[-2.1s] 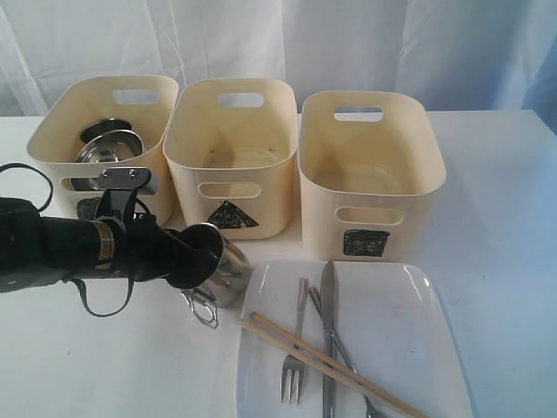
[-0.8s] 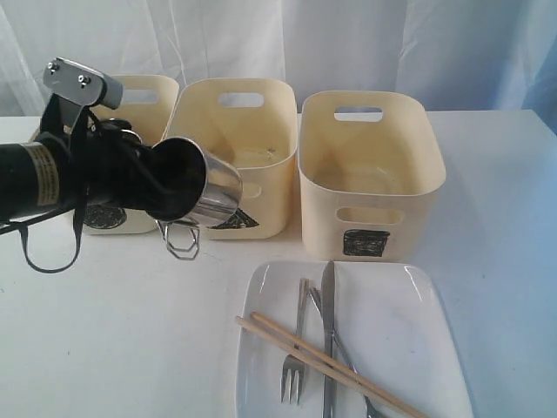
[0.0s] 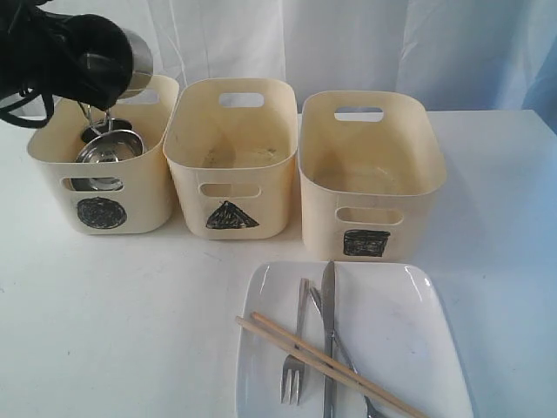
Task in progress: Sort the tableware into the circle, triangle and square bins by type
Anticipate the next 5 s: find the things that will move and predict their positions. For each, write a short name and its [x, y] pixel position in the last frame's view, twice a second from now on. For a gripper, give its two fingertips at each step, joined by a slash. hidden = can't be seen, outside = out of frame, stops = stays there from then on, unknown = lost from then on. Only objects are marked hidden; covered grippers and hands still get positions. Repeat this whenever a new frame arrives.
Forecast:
steel mug with wire handle: [109, 61] [120, 67] [140, 90] [145, 135] stops
left gripper: [111, 98]/[103, 70] [133, 87]/[127, 68] [153, 102]/[146, 86] [156, 96]/[139, 84] [138, 37]/[124, 24] [112, 37]/[106, 28] [59, 28]/[54, 17] [33, 56]/[28, 44] outside outside outside

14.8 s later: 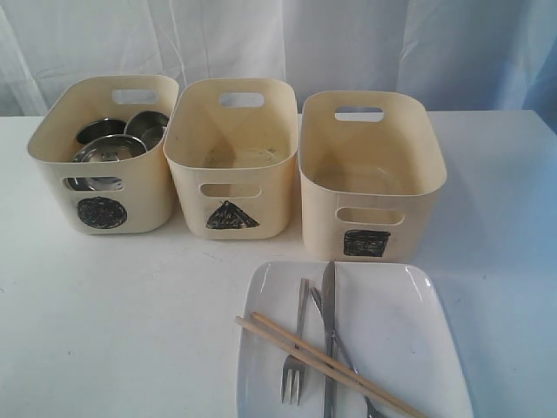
wooden chopstick: [329, 369] [329, 369] [329, 369] [329, 369] [329, 369] [329, 369] [329, 369] [330, 369] [334, 366] [339, 366] [335, 340]
wooden chopstick: [343, 368] [343, 368] [343, 368] [343, 368] [343, 368] [343, 368] [343, 368] [343, 367] [346, 367] [355, 367] [352, 341]
right gripper: outside outside outside [356, 327]/[401, 281] [337, 357]/[374, 313] [318, 387]/[346, 345] [313, 382]/[338, 344] [310, 376]/[329, 344] [310, 364]/[320, 350] [311, 362]/[319, 350] [308, 336]/[317, 323]

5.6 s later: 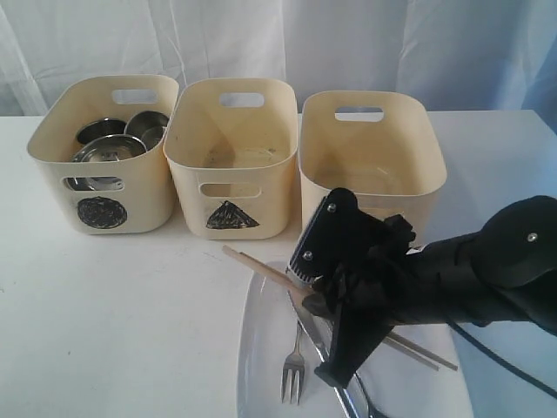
wooden chopstick: [331, 308] [312, 220] [285, 137] [257, 91] [236, 81] [238, 104] [230, 134] [224, 157] [227, 165] stops
wooden chopstick: [347, 311] [329, 225] [301, 144] [272, 98] [250, 87] [249, 108] [240, 137] [232, 160] [234, 167] stops
right gripper: [304, 304]/[313, 290] [289, 216]/[299, 202] [265, 135]/[275, 122] [244, 91]/[252, 80] [227, 84]/[236, 74] [230, 107]/[238, 98] [232, 126]/[240, 117] [233, 142]/[242, 132] [225, 144]/[250, 123] [212, 87]/[240, 64] [230, 147]/[253, 122]

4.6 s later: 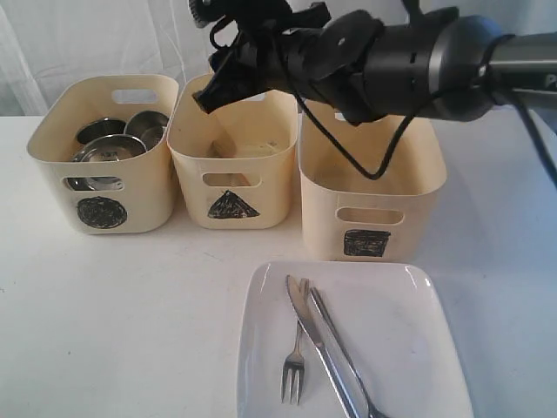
steel table knife: [322, 350] [322, 350] [322, 350] [322, 350] [322, 350] [322, 350] [322, 350] [319, 351] [308, 353] stops
small steel fork: [297, 342] [297, 342] [297, 342] [297, 342] [297, 342] [297, 342] [297, 342] [297, 342] [294, 344] [286, 351] [286, 354]
long steel spoon: [351, 362] [351, 362] [351, 362] [351, 362] [351, 362] [351, 362] [351, 362] [351, 362] [355, 362] [368, 366] [370, 370]
right gripper: [209, 73]/[237, 50] [236, 165]/[257, 140] [262, 257]/[278, 230] [291, 333]/[301, 303] [320, 344]/[329, 314] [326, 357]/[338, 332] [329, 361]/[341, 338] [326, 359]/[342, 338] [314, 354]/[338, 342] [317, 355]/[336, 337] [319, 359]/[338, 341]

